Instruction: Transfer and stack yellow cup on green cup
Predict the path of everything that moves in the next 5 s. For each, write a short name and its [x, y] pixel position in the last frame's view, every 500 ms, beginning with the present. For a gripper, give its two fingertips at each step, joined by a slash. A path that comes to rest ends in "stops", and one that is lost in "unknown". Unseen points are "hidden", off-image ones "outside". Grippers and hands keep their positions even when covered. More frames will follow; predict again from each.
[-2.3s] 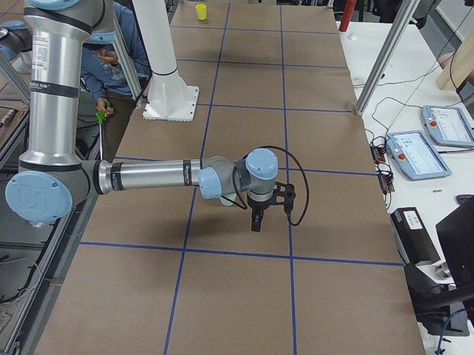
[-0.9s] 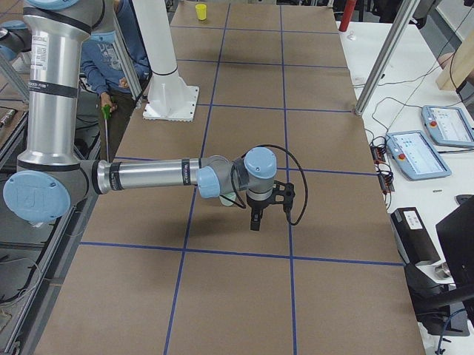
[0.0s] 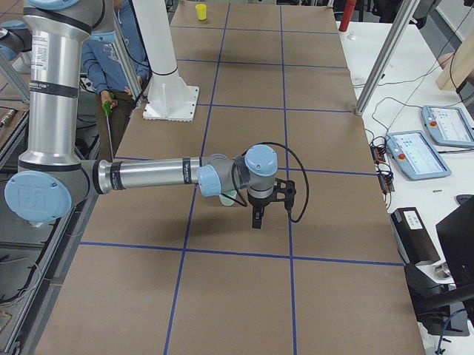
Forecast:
robot's left gripper: outside/[259, 1] outside/[258, 2] outside/[255, 1] outside/[256, 2] [253, 1]/[258, 7] [246, 15]/[255, 21] [231, 18]/[242, 22] [216, 12]/[228, 15] [204, 13]/[216, 15] [197, 14]/[208, 14] [194, 13]/[206, 13]
robot's right gripper: [260, 201]/[258, 224] [261, 199]/[259, 222] [262, 196]/[260, 219] [262, 195]/[260, 219] [262, 193]/[261, 216] [259, 190]/[260, 212] [258, 185]/[260, 207] [258, 179]/[260, 200] [258, 177]/[260, 197] stops

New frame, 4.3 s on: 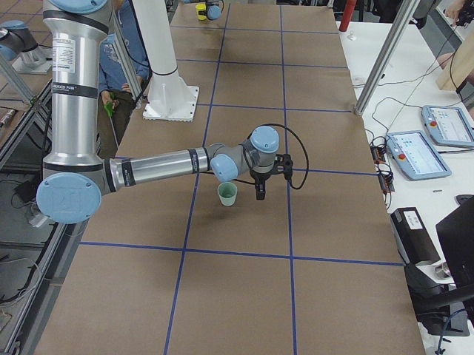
robot's left gripper: [200, 13]/[212, 14] [194, 13]/[206, 13] [194, 14]/[206, 14] [194, 16]/[205, 16] [195, 15]/[205, 15] [196, 10]/[204, 9] outside outside outside outside outside
robot's right gripper: [258, 175]/[259, 196] [259, 173]/[260, 194] [259, 173]/[260, 194] [258, 173]/[259, 193] [258, 172]/[259, 193] [258, 172]/[258, 192] [259, 169]/[259, 190] [262, 166]/[262, 186] [267, 161]/[267, 181] stops

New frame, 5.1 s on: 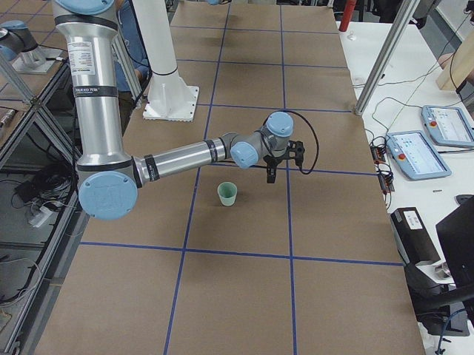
yellow cup: hidden hidden [265, 14] [276, 31] hidden hidden hidden [282, 91] [274, 90] [266, 89] [261, 88]
robot's left gripper: outside [232, 5]/[238, 9] [257, 16]/[263, 23] [275, 29]/[277, 37] [286, 59]/[284, 66] [289, 75]/[283, 81] [286, 85]/[279, 89] [284, 97]/[274, 101] [272, 97]/[261, 100] [268, 96]/[257, 98] [260, 96]/[249, 96]
robot's right gripper: [270, 160]/[269, 180] [270, 160]/[269, 180] [270, 160]/[268, 179] [272, 155]/[270, 174] [283, 132]/[281, 151] [286, 115]/[284, 133] [280, 97]/[276, 115] [275, 87]/[270, 104] [272, 83]/[268, 101] [267, 82]/[263, 100] [263, 80]/[260, 97]

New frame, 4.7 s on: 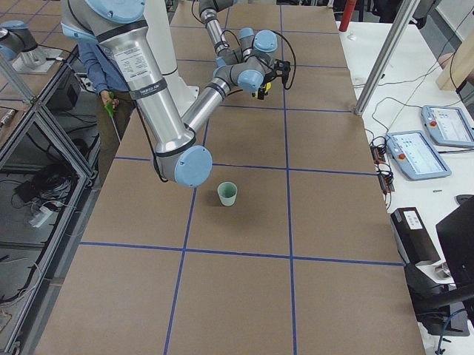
yellow cup: [263, 89] [260, 88] [258, 88] [255, 87] [253, 87] [251, 87] hidden hidden hidden hidden hidden
robot's left gripper: [266, 95]/[255, 96] [258, 96]/[246, 96] [256, 96]/[245, 95] [256, 94]/[244, 93] [256, 93]/[243, 94] [253, 94]/[241, 94] [249, 95]/[236, 95] [247, 95]/[234, 94] [249, 93]/[234, 93] [252, 91]/[234, 91] [261, 89]/[245, 89]
robot's right gripper: [264, 81]/[261, 98] [261, 80]/[259, 97] [254, 85]/[252, 101] [250, 85]/[248, 101] [247, 87]/[245, 102] [245, 89]/[244, 99] [243, 89]/[242, 97] [242, 90]/[241, 91] [244, 87]/[244, 88] [253, 97]/[253, 98] [251, 132]/[251, 133]

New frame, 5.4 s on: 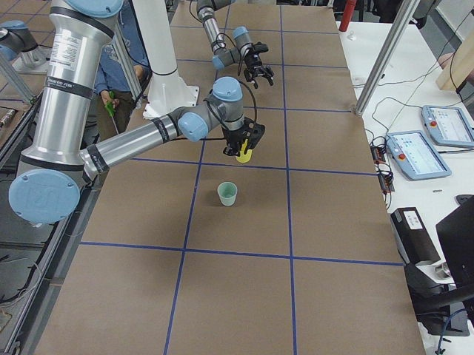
yellow cup: [244, 152] [239, 162] [235, 172] [232, 180] [231, 183] [230, 185] [228, 188] stops
robot's left gripper: [271, 85]/[257, 88] [280, 80]/[268, 84] [280, 80]/[269, 85] [280, 80]/[269, 85] [280, 80]/[269, 85] [280, 80]/[269, 85] [280, 81]/[269, 85] [289, 77]/[280, 83] [305, 61]/[301, 68] [309, 35]/[308, 42] [301, 19]/[297, 26]
robot's right gripper: [239, 154]/[238, 155] [229, 171]/[229, 172] [229, 179]/[229, 180] [227, 182]/[227, 183] [226, 185]/[225, 186] [226, 187]/[225, 188] [229, 183]/[222, 193] [236, 172]/[225, 189] [249, 167]/[239, 185] [262, 175]/[255, 195] [268, 184]/[262, 205]

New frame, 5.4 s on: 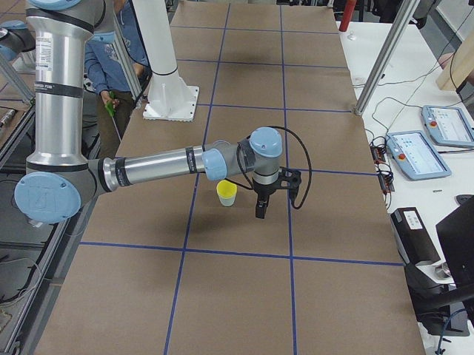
robot's left gripper: [292, 3]/[290, 8] outside outside outside outside/[263, 1] outside/[261, 4] outside/[258, 3] outside outside stops
robot's right gripper: [267, 194]/[262, 216] [264, 212]/[260, 236] [263, 214]/[259, 239] [259, 215]/[255, 240] [254, 221]/[250, 246] [256, 217]/[252, 242] [254, 219]/[250, 244] [249, 223]/[244, 248] [247, 227]/[243, 252] [249, 225]/[245, 250] [245, 225]/[242, 250]

